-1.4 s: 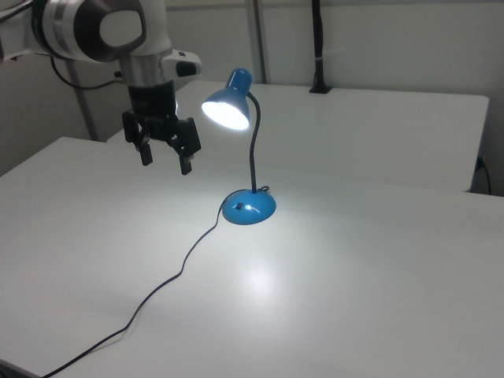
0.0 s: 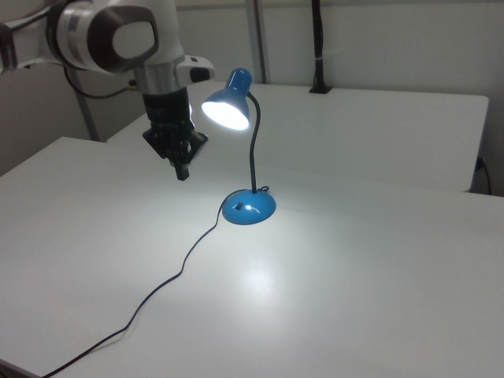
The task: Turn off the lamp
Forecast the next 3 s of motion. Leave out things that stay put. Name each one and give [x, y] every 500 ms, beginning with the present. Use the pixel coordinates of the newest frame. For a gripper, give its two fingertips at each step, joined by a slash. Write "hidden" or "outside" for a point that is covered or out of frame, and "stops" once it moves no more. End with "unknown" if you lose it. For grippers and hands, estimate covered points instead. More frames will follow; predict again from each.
gripper: [186, 178]/[185, 178] [225, 194]/[225, 194] [236, 203]/[236, 203] [241, 210]/[240, 210] [241, 208]/[240, 208] [238, 206]/[238, 206] [235, 210]/[235, 210]

